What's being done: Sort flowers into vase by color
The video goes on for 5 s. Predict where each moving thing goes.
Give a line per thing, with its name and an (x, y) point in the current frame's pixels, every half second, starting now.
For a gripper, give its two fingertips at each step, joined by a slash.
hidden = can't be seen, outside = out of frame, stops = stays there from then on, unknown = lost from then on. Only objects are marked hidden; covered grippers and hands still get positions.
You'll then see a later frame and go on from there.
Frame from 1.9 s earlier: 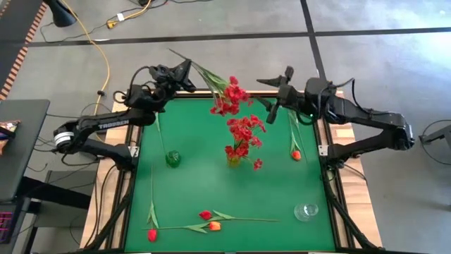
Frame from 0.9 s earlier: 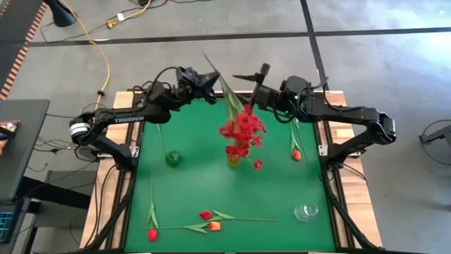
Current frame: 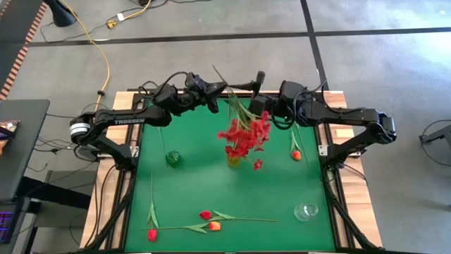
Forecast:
red flower bunch: (245, 126) (254, 111) (292, 81) (296, 72) (276, 78) (263, 79) (254, 81) (251, 82) (250, 81) (250, 78) (229, 73)
robot's left gripper: (227, 84)/(227, 84) (228, 87)/(228, 87) (222, 86)/(217, 87) (229, 104)/(226, 109) (230, 93)/(229, 100) (228, 103)/(228, 110) (227, 107)/(227, 113) (229, 109)/(229, 115) (229, 111)/(229, 115) (229, 112)/(229, 112) (230, 99)/(230, 99)
robot's right gripper: (225, 100)/(229, 86) (228, 93)/(228, 92) (256, 79)/(257, 78) (261, 98)/(261, 97) (246, 93)/(246, 92) (231, 102)/(231, 101) (225, 106)/(225, 105) (224, 108)/(224, 107) (224, 109)/(224, 108) (224, 110)/(224, 107) (239, 107)/(241, 96)

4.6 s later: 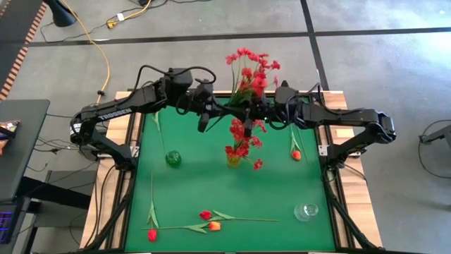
red flower bunch: (250, 78) (224, 72) (197, 67) (192, 73) (202, 85) (209, 92) (213, 95) (220, 99) (223, 101) (229, 109) (235, 120)
robot's left gripper: (229, 111)/(229, 111) (228, 95)/(228, 95) (213, 98)/(213, 98) (220, 114)/(220, 114) (224, 122)/(224, 122) (230, 127)/(230, 127) (230, 128)/(230, 128) (232, 129)/(232, 129) (235, 131)/(235, 131) (237, 136)/(237, 136) (239, 144)/(239, 144)
robot's right gripper: (225, 110)/(225, 106) (244, 107)/(246, 96) (257, 110)/(259, 98) (256, 111)/(259, 99) (257, 120)/(258, 107) stops

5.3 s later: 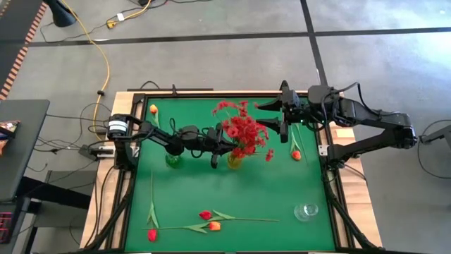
red flower bunch: (237, 126) (238, 130) (235, 134) (230, 139) (229, 135) (228, 131) stops
red flower bunch: (249, 138) (249, 139) (246, 144) (243, 149) (244, 145) (245, 141) stops
robot's left gripper: (239, 148)/(239, 148) (238, 151)/(238, 151) (238, 150)/(238, 151) (238, 149)/(237, 155) (230, 140)/(230, 147) (221, 143)/(220, 149) (195, 134)/(195, 141) (179, 123)/(180, 130) (184, 121)/(184, 129) (177, 82)/(180, 90) (185, 85)/(186, 94)
robot's right gripper: (257, 121)/(258, 108) (257, 121)/(258, 108) (257, 121)/(258, 108) (257, 121)/(258, 108) (257, 121)/(258, 108) (257, 121)/(258, 108) (257, 121)/(258, 108) (258, 123)/(259, 109) (269, 119)/(272, 107) (281, 105)/(292, 101) (280, 123)/(291, 120)

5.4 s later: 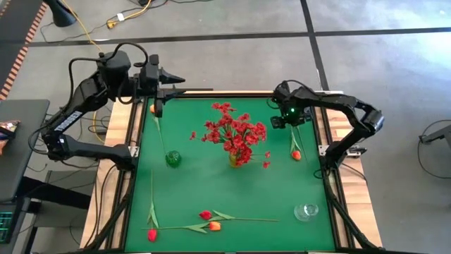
orange tulip: (293, 140) (293, 140) (290, 132) (283, 105) (263, 77) (238, 67) (230, 64) (228, 66) (227, 67) (228, 67) (216, 48)
robot's left gripper: (184, 82)/(186, 90) (186, 81)/(187, 89) (192, 83)/(194, 90) (190, 77)/(194, 82) (184, 74)/(186, 72) (198, 77)/(199, 74) (210, 83)/(211, 81) (216, 89)/(217, 87) (217, 88)/(217, 88) (217, 86)/(217, 86) (209, 68)/(209, 68)
robot's right gripper: (283, 130)/(294, 128) (286, 136)/(295, 135) (285, 129)/(285, 129) (276, 96)/(276, 96) (256, 80)/(256, 80) (232, 69)/(232, 68) (224, 72)/(224, 71) (221, 75)/(221, 75) (222, 75)/(221, 74) (220, 77)/(220, 75) (227, 70)/(227, 63)

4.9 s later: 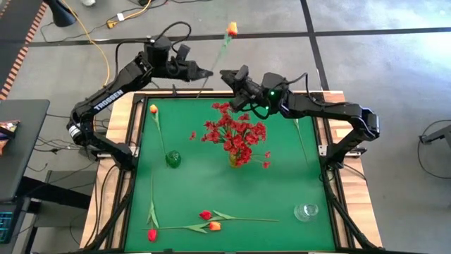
orange tulip: (221, 53) (197, 30) (173, 52) (175, 100) (178, 123) (181, 127) (184, 132) (186, 134) (187, 132) stops
robot's left gripper: (212, 74)/(212, 74) (194, 52)/(194, 52) (177, 80)/(177, 80) (176, 133)/(176, 133) (178, 138)/(178, 138) (179, 140)/(179, 140) (181, 144)/(181, 144) (181, 146)/(181, 146) (181, 144)/(181, 147) (177, 143)/(178, 149) (179, 135)/(180, 141)
robot's right gripper: (223, 75)/(222, 69) (254, 51)/(260, 39) (267, 66)/(275, 55) (265, 68)/(273, 59) (262, 71)/(270, 62) stops

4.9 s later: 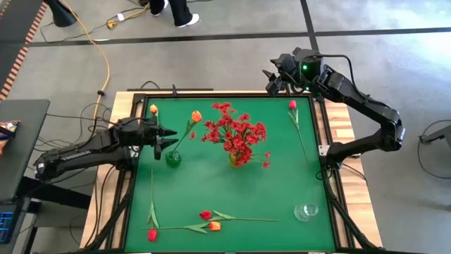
orange tulip: (187, 131) (188, 131) (188, 130) (182, 129) (176, 128) (175, 130) (173, 132) (171, 133) (169, 130) stops
robot's left gripper: (177, 134)/(178, 140) (185, 136)/(186, 142) (189, 134)/(189, 140) (188, 137)/(188, 137) (178, 136)/(178, 136) (175, 139)/(175, 140) (176, 135)/(176, 135) (174, 138)/(174, 139) (171, 138)/(171, 138) stops

